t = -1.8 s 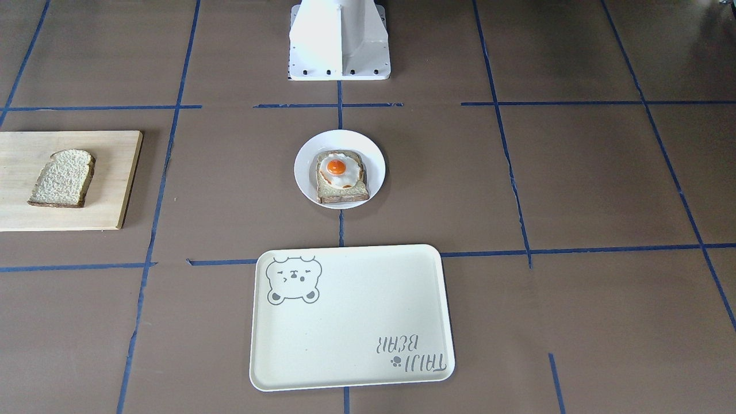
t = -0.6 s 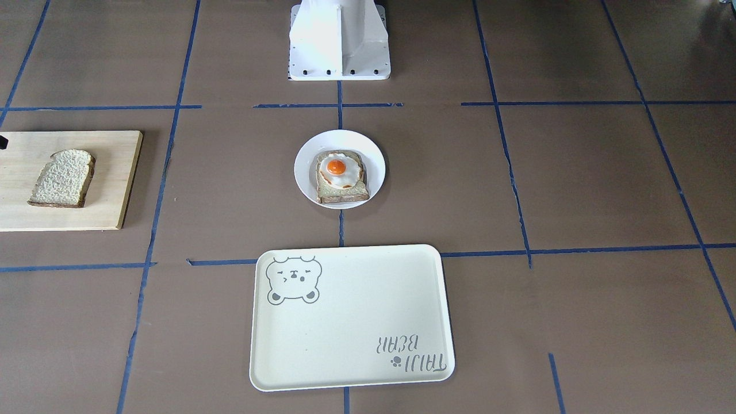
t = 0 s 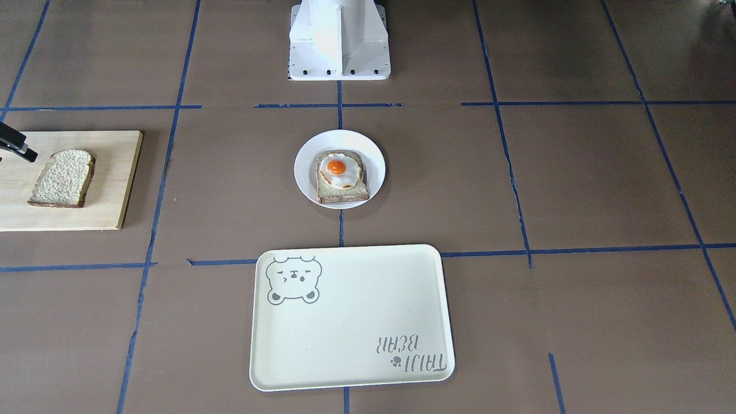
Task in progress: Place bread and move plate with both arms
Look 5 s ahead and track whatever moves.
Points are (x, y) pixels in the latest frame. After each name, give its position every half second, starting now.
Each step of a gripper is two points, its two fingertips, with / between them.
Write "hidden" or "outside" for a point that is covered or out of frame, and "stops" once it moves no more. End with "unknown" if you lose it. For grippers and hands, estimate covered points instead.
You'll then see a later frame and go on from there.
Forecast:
plain bread slice: (63, 178) (63, 178) (63, 178) (64, 178) (65, 178) (67, 178) (80, 173) (93, 168) (138, 167) (211, 169) (268, 170)
robot's right gripper: (34, 159)/(1, 163) (51, 165)/(22, 166) (57, 166)/(30, 166) (63, 165)/(38, 166) (66, 165)/(45, 166) (60, 167)/(53, 167) (58, 167)/(56, 167) (68, 160)/(67, 160) (97, 151)/(96, 151) (200, 155)/(199, 155) (305, 144)/(304, 144)

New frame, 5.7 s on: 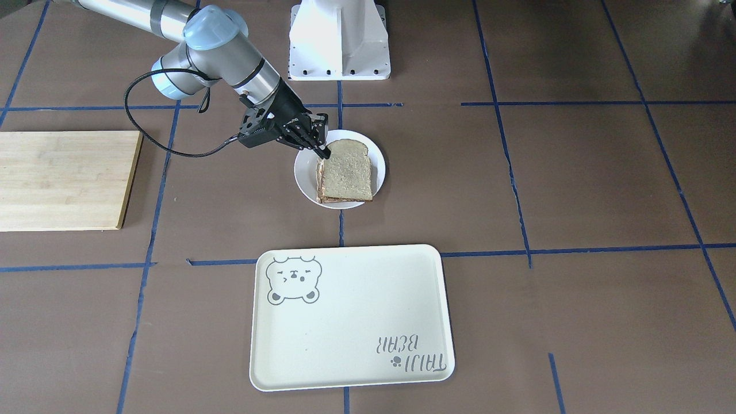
robot's left gripper: outside outside outside outside outside outside outside/(723, 125) (682, 144)/(645, 129) (553, 150)/(521, 139) (464, 144)/(435, 135) (423, 149)/(401, 139)
robot's right gripper: (327, 156)/(326, 156) (322, 157)/(321, 158) (321, 155)/(319, 155) (324, 155)/(315, 158) (306, 165)/(272, 172) (239, 186)/(198, 194) (132, 176)/(83, 188) (11, 151)/outside outside outside outside

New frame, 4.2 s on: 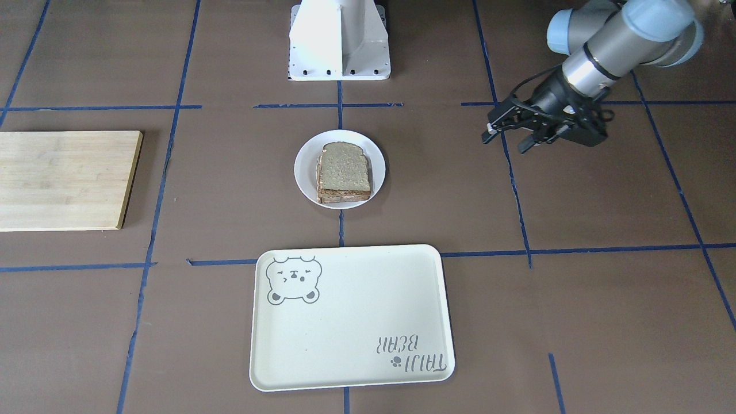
plain bread slice: (344, 168) (344, 168) (344, 168) (344, 168) (344, 168) (344, 168) (340, 167) (340, 178) (343, 196) (346, 214) (347, 246)
round white plate: (339, 169) (339, 169) (339, 169) (339, 169) (339, 169) (339, 169) (336, 169) (336, 180) (338, 199) (340, 217) (341, 248)
bread slice with fried egg: (342, 177) (342, 177) (342, 177) (342, 177) (342, 177) (342, 177) (338, 177) (339, 189) (342, 208) (345, 228) (347, 260)
robot's left gripper: (518, 149)/(485, 140) (448, 144)/(421, 135) (414, 151)/(393, 142) (393, 156)/(375, 147) (382, 161)/(368, 155) (374, 159)/(365, 155) (367, 159)/(361, 157) (361, 156)/(360, 155) (356, 150)/(355, 149) (367, 176)/(366, 175) (371, 237)/(370, 236)

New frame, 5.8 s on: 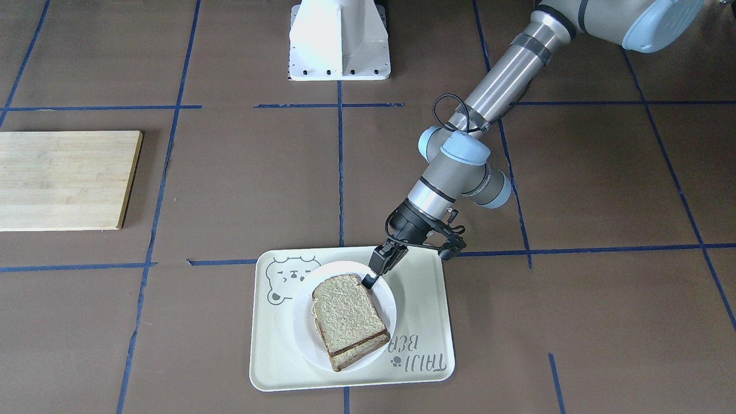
robot's left gripper: (368, 284)/(368, 284) (382, 289)/(376, 292) (435, 265)/(416, 273) (514, 214)/(483, 214) (625, 157)/(580, 151) outside/(687, 108) outside/(723, 90) outside/(724, 89) outside/(719, 89) stops

